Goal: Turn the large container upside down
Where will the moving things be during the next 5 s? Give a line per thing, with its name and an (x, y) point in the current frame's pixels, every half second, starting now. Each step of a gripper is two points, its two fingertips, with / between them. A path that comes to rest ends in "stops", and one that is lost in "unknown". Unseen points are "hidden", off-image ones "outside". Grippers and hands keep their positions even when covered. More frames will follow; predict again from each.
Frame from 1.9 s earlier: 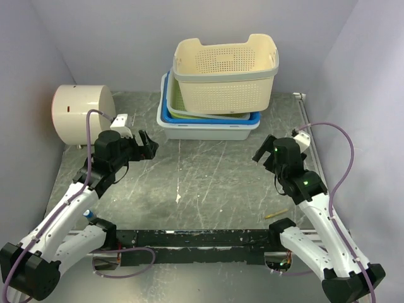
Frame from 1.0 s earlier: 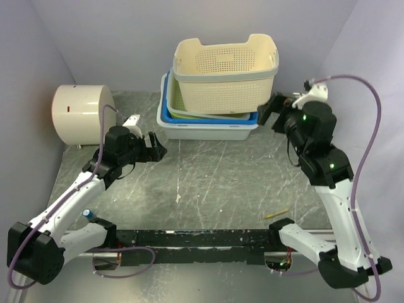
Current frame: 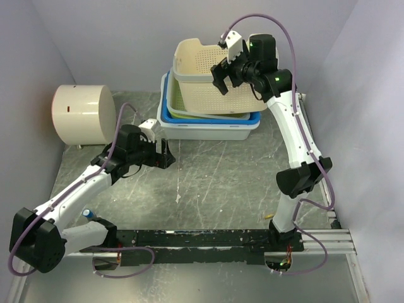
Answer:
large cream laundry basket: (225, 74) (229, 76) (230, 76) (241, 87) (267, 103) (288, 108) (295, 119) (294, 134) (280, 139) (277, 142) (272, 142)
white perforated basket: (209, 94) (209, 94) (209, 94) (209, 94) (208, 94) (207, 94) (192, 97) (173, 101) stops
green tub: (210, 98) (210, 98) (210, 98) (210, 98) (210, 98) (209, 98) (193, 101) (172, 105) stops
blue tub: (211, 98) (211, 98) (211, 98) (211, 98) (211, 98) (210, 98) (194, 102) (172, 106) stops
solid white tub: (208, 107) (208, 107) (208, 107) (208, 107) (208, 107) (208, 107) (193, 111) (174, 116) stops
robot's left gripper: (157, 154)/(174, 159) (159, 153)/(176, 158) (161, 154)/(178, 158) (162, 154)/(179, 157) (165, 134)/(183, 135) (185, 93)/(203, 94) (176, 103)/(194, 104) (138, 106)/(157, 103) (139, 96)/(159, 95) (150, 103)/(169, 103) (156, 109)/(175, 110)
robot's right gripper: (214, 83)/(232, 66) (215, 98)/(230, 82) (220, 98)/(232, 86) (221, 95)/(222, 94) (231, 98)/(233, 97) (262, 92)/(264, 93) (265, 102)/(267, 102) (262, 118)/(264, 118) (256, 110)/(257, 111) (267, 107)/(267, 108) (239, 109)/(252, 114)

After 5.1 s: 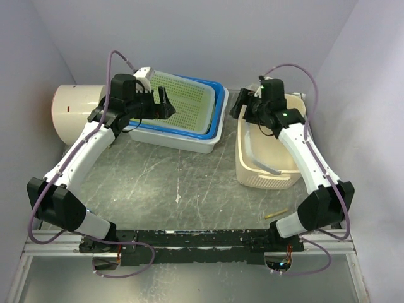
large cream laundry basket: (271, 141) (271, 141) (271, 140) (271, 139) (264, 123) (259, 129) (258, 131) (256, 131) (256, 131) (258, 132) (268, 131)
robot's left gripper: (157, 109)/(175, 110) (157, 112)/(175, 114) (157, 118)/(175, 119) (156, 119)/(175, 121) (156, 119)/(175, 121) (160, 121)/(178, 122) (183, 126)/(200, 129) (201, 131)/(216, 131) (215, 126)/(229, 127) (230, 129)/(242, 129) (251, 125)/(261, 125)
robot's right gripper: (232, 112)/(250, 117) (243, 113)/(267, 116) (233, 127)/(250, 128) (242, 127)/(243, 127) (256, 104)/(257, 105) (273, 108)/(278, 120) (283, 109)/(300, 121) (255, 110)/(272, 118) (277, 112)/(297, 121) (280, 124)/(294, 132) (292, 124)/(303, 135)

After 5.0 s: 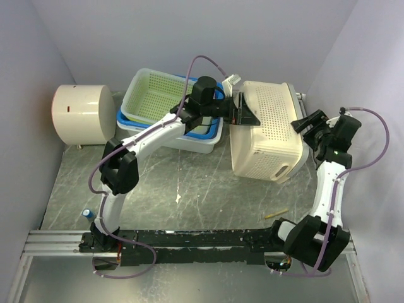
large cream laundry basket: (268, 131) (275, 126) (258, 133) (258, 133) (258, 133) (261, 124) (263, 118) (277, 115) (283, 114) (288, 114) (290, 114)
robot's left gripper: (251, 125)/(261, 125) (273, 125)/(280, 126) (279, 133)/(286, 134) (238, 117)/(250, 125) (168, 122)/(188, 126) (163, 132)/(183, 135) (163, 133)/(183, 136) (164, 134)/(184, 137) (167, 135)/(186, 138) (167, 133)/(187, 136) (166, 118)/(187, 122)
robot's right gripper: (292, 124)/(303, 135) (309, 123)/(319, 143) (302, 147)/(311, 168) (285, 117)/(301, 130) (221, 150)/(238, 150) (215, 148)/(236, 150) (214, 117)/(235, 121) (228, 111)/(248, 118) (235, 108)/(255, 114) (241, 100)/(262, 107) (243, 99)/(264, 106)

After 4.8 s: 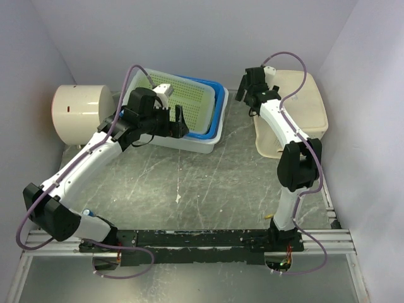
white perforated basket: (169, 102) (172, 102) (173, 101) (175, 100) (158, 87) (161, 85) (162, 87) (162, 95) (206, 106) (242, 120) (262, 129)
green tub: (172, 105) (172, 105) (172, 105) (173, 106) (170, 110) (168, 112) (167, 113) (166, 114) (167, 114) (168, 114) (173, 105)
blue tub: (172, 106) (172, 106) (173, 106) (174, 107) (172, 110) (171, 112) (169, 113) (168, 114) (168, 114) (169, 114) (174, 106)
solid white tub: (174, 116) (174, 116) (174, 116) (174, 117) (173, 120) (172, 121) (171, 123) (169, 124) (169, 124) (169, 124) (174, 116)
robot's left gripper: (168, 127)/(188, 130) (140, 111)/(163, 111) (136, 124)/(152, 113) (141, 112)/(142, 111) (139, 86)/(140, 86) (148, 82)/(149, 82) (151, 84)/(151, 84) (139, 76)/(161, 75) (129, 88)/(152, 94) (161, 160)/(176, 168) (189, 161)/(202, 164)
robot's right gripper: (244, 97)/(265, 104) (237, 103)/(260, 105) (226, 117)/(247, 115) (230, 121)/(250, 119) (230, 120)/(251, 118) (186, 128)/(202, 115) (154, 134)/(166, 123) (172, 110)/(174, 109) (230, 105)/(232, 105) (259, 127)/(261, 127) (285, 126)/(287, 127)

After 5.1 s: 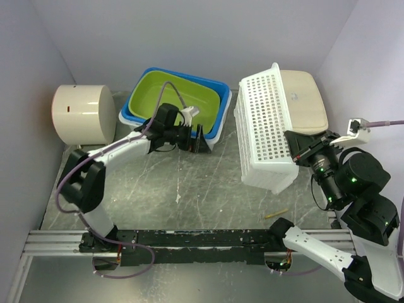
white perforated basket: (266, 131) (245, 155) (222, 171) (199, 185) (186, 194) (185, 196) (190, 194) (201, 186) (232, 187) (242, 189) (265, 191)
robot's left gripper: (198, 148)/(210, 151) (197, 127)/(211, 129) (152, 119)/(172, 121) (146, 123)/(168, 124) (146, 150)/(167, 151) (142, 168)/(162, 168) (151, 180)/(169, 179) (163, 188)/(180, 187) (194, 191)/(210, 193) (201, 192)/(217, 195) (225, 199)/(239, 201)
robot's right gripper: (288, 130)/(290, 131) (267, 147)/(268, 148) (227, 165)/(229, 164) (212, 164)/(213, 164) (223, 158)/(239, 160) (230, 165)/(249, 168) (217, 194)/(229, 206) (221, 166)/(238, 175) (247, 164)/(269, 172) (256, 173)/(280, 181) (277, 165)/(302, 176)

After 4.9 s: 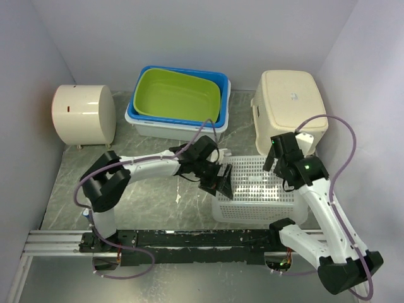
white perforated basket: (259, 190) (290, 196) (295, 196) stops
green tub: (177, 95) (177, 95) (177, 95) (177, 95) (177, 95) (178, 95) (181, 95) (182, 95) (184, 93) (179, 84) (181, 83)
blue tub: (179, 97) (179, 97) (179, 97) (179, 97) (179, 97) (179, 97) (181, 97) (182, 97) (183, 99) (182, 106) (181, 109)
solid white tub: (178, 107) (178, 107) (178, 107) (178, 107) (178, 107) (178, 107) (178, 107) (178, 107) (179, 110) (178, 115) (178, 116)
robot's left gripper: (218, 196)/(233, 198) (249, 210)/(261, 217) (233, 193)/(247, 204) (166, 157)/(184, 163) (127, 115)/(146, 111) (129, 113)/(143, 110) (136, 107)/(149, 104) (139, 109)/(152, 106) (142, 106)/(143, 106) (134, 74)/(135, 74) (137, 76)/(138, 76)
robot's right gripper: (271, 166)/(296, 176) (271, 164)/(295, 176) (261, 147)/(285, 157) (220, 113)/(239, 114) (181, 111)/(201, 109) (201, 127)/(223, 125) (206, 136)/(228, 135) (205, 138)/(227, 137) (206, 139)/(227, 139) (201, 129)/(220, 121) (164, 126)/(180, 110)

